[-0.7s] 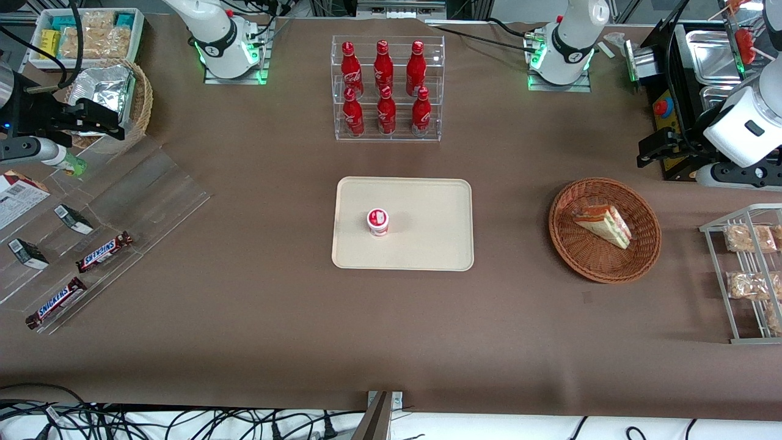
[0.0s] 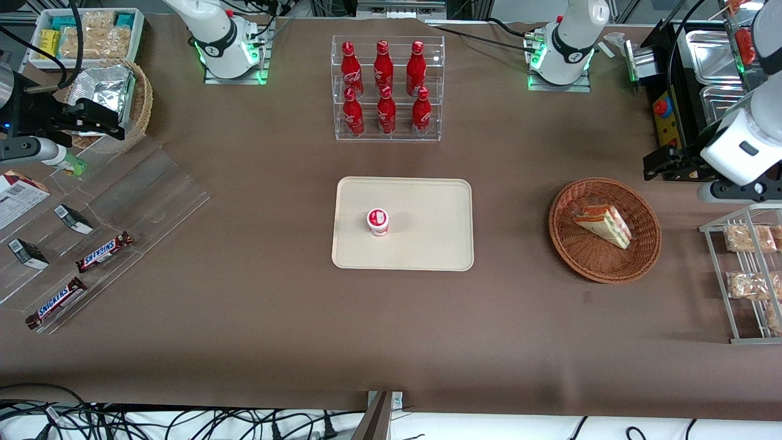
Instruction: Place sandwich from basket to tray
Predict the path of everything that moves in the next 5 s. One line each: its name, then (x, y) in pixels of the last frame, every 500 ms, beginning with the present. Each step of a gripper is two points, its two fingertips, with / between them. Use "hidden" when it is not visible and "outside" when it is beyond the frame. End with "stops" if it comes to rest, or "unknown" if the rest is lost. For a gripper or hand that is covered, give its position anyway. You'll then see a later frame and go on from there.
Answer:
wrapped triangular sandwich: (606, 225) (606, 225) (606, 225) (606, 225) (606, 225) (606, 225) (607, 225) (620, 226) (635, 225) (621, 212) (560, 201)
gripper: (647, 176)/(696, 176) (639, 204)/(680, 194) (612, 219)/(642, 200) (605, 223)/(629, 201) (598, 232)/(620, 209) (594, 231)/(615, 209) (599, 226)/(607, 217) (617, 222)/(621, 217) (641, 220)/(648, 216) (619, 201)/(627, 198) (557, 183)/(566, 182)

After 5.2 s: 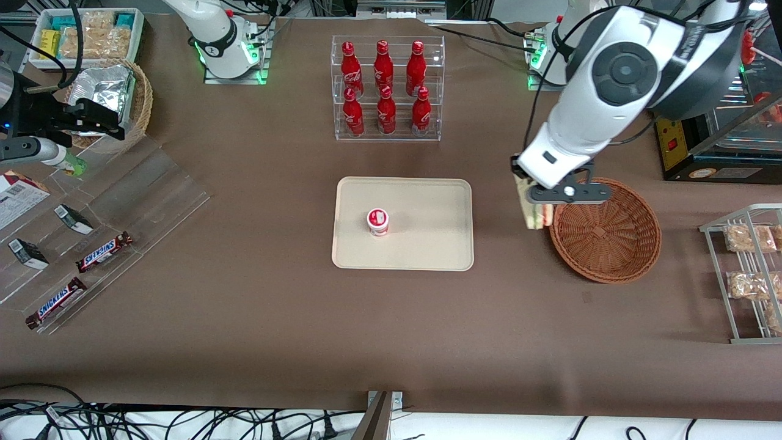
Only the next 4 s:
wrapped triangular sandwich: (534, 199) (472, 205) (451, 217) (442, 222) stops
gripper: (529, 180)/(538, 180) (469, 184)/(476, 185) (443, 200)/(449, 201) (440, 209)/(445, 211) (437, 212)/(445, 213) (428, 211)/(453, 215) (456, 227)/(494, 226) (524, 218)/(566, 206) (563, 203)/(607, 191)

